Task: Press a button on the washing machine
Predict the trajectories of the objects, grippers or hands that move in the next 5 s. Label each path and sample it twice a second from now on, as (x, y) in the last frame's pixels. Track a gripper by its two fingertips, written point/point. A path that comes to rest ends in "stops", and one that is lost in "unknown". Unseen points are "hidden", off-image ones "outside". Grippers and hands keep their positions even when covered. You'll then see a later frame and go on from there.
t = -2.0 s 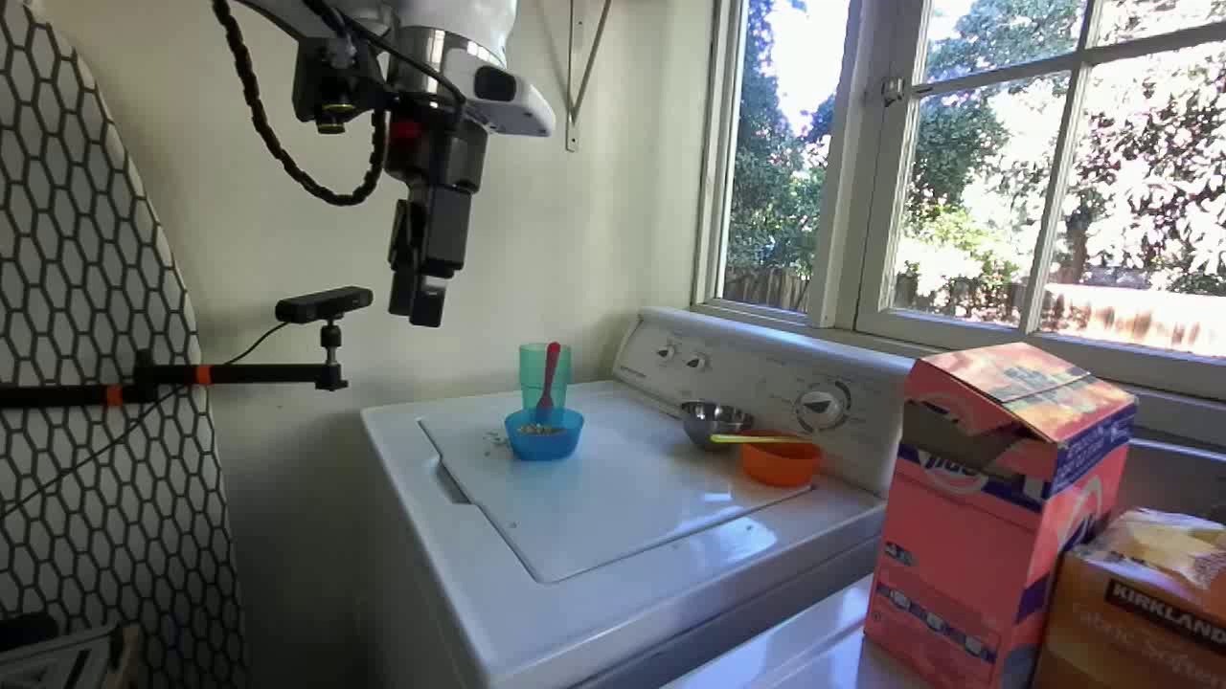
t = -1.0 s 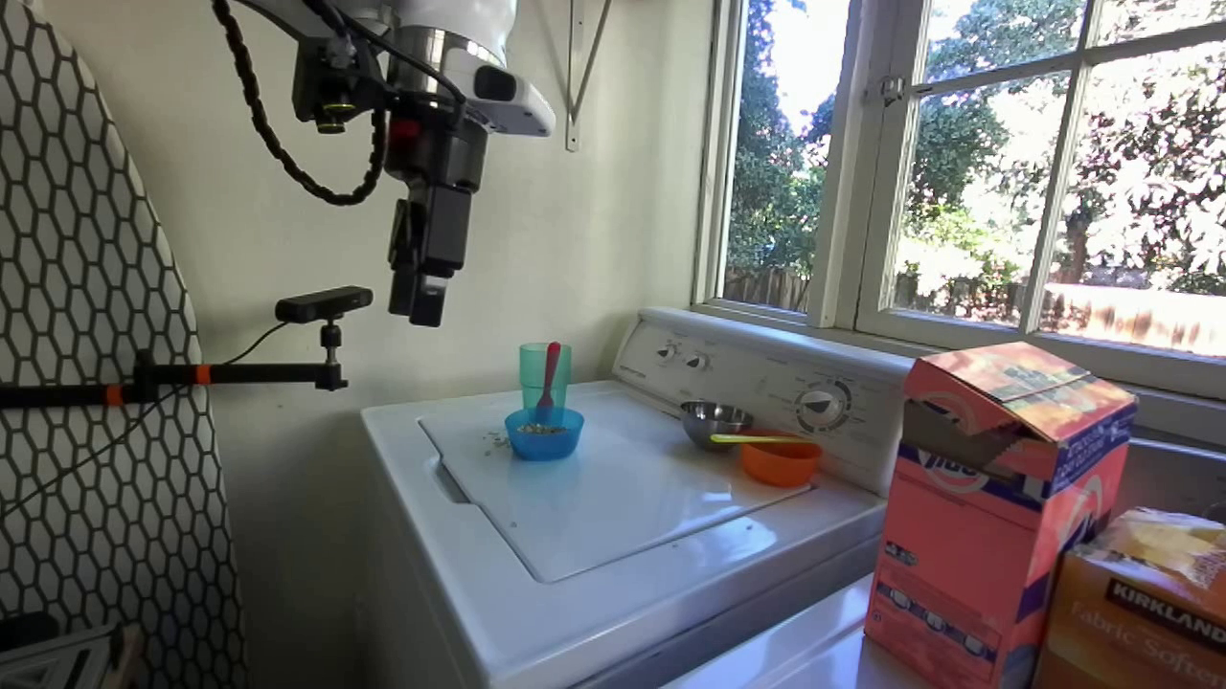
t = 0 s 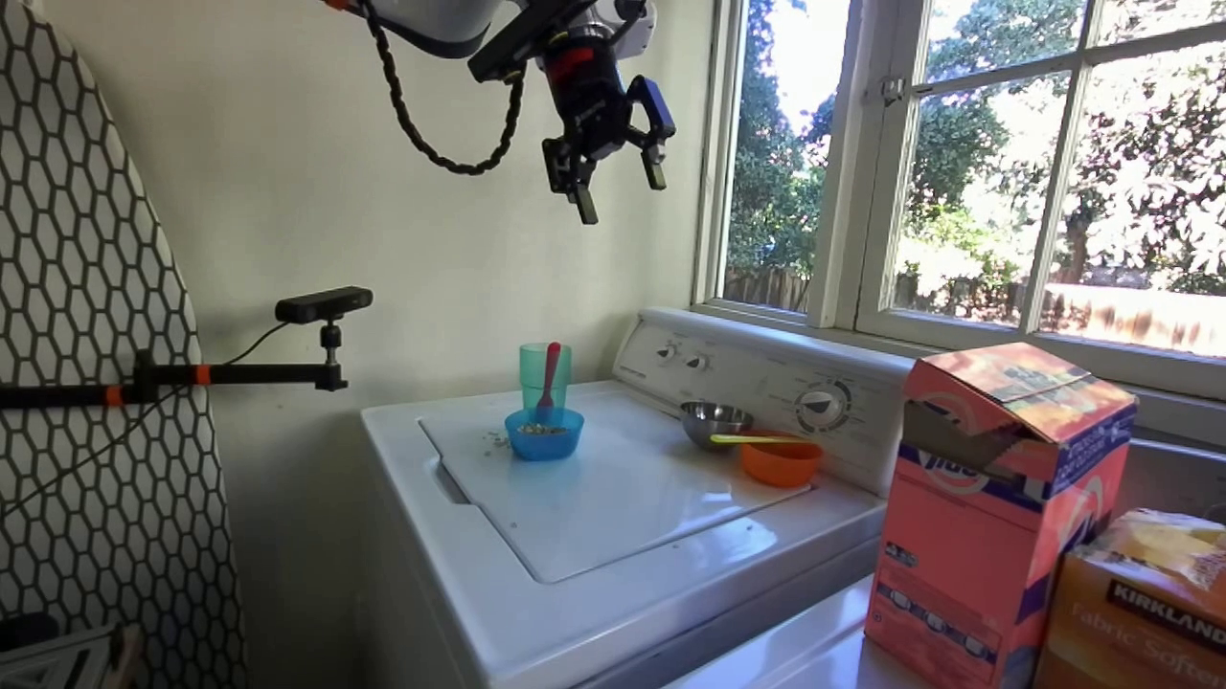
gripper: (660, 188)/(596, 222) (682, 192)/(617, 217) (709, 220)/(647, 241) (730, 302)/(677, 313) (732, 309)/(679, 319) (741, 347)/(690, 354) (737, 365)/(690, 370) (727, 363)/(682, 365) (731, 379)/(700, 378) (729, 383)/(711, 382) (729, 375)/(729, 375)

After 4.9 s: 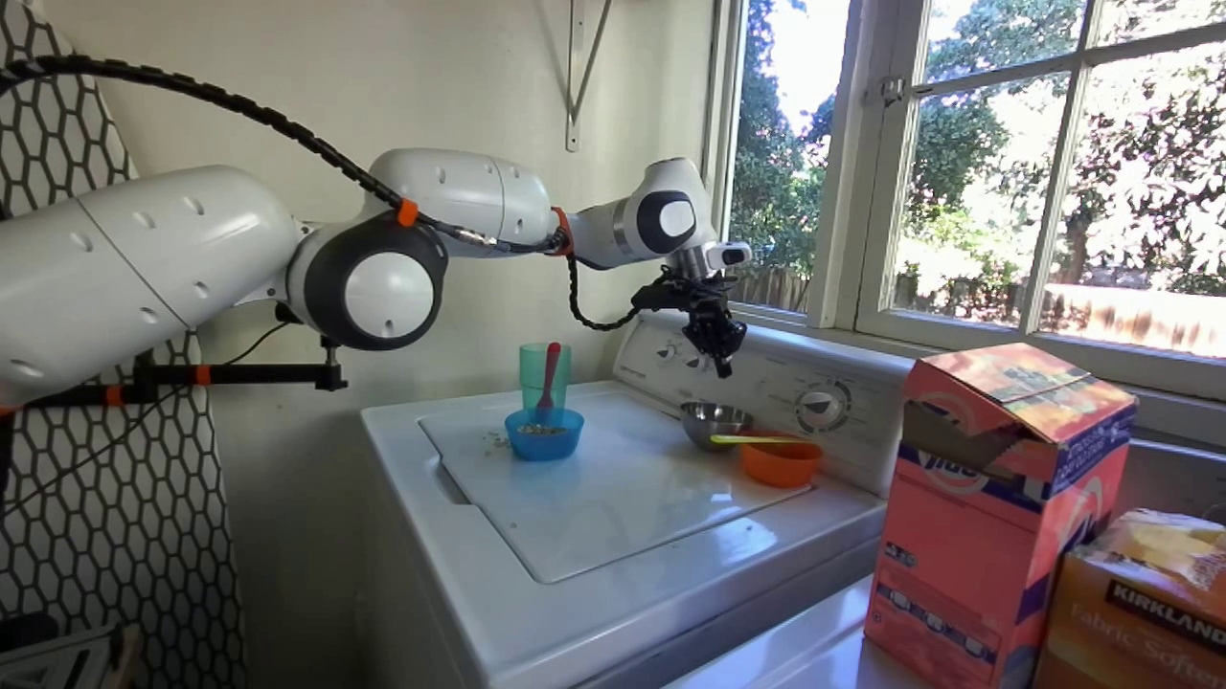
gripper: (728, 375)/(728, 375) (743, 383)/(743, 383) (755, 386)/(754, 386) stops

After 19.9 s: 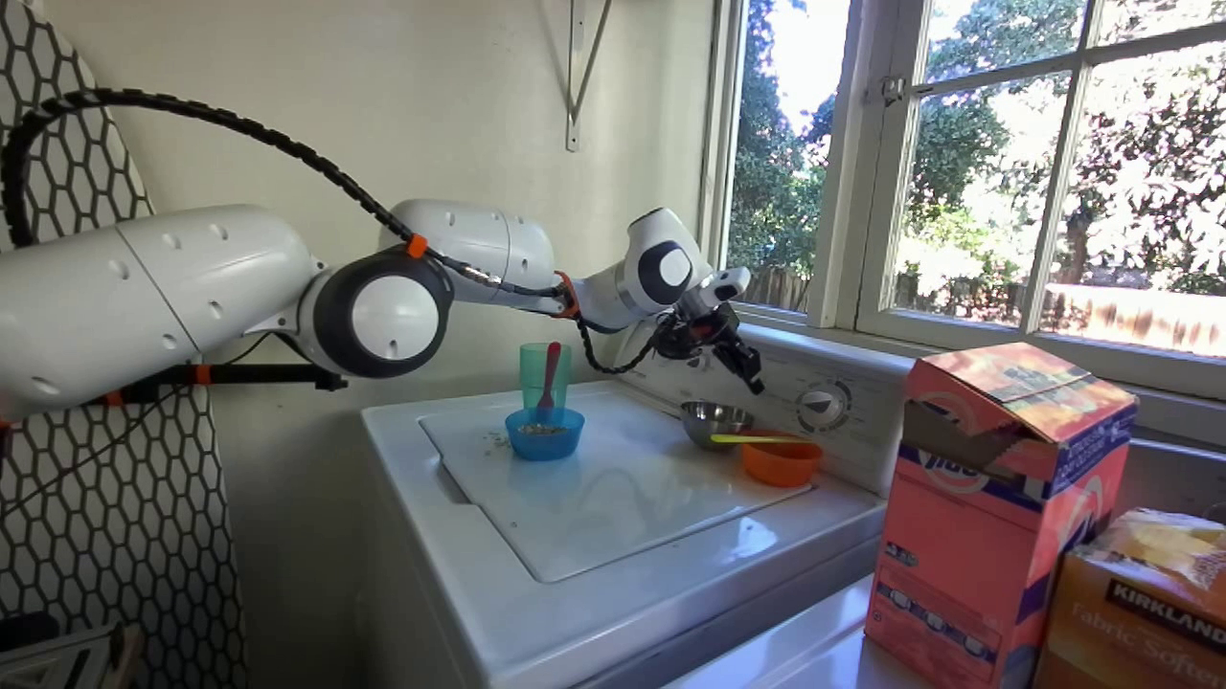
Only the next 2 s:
gripper: (761, 390)/(760, 390) (762, 371)/(762, 371) (757, 355)/(757, 355) stops

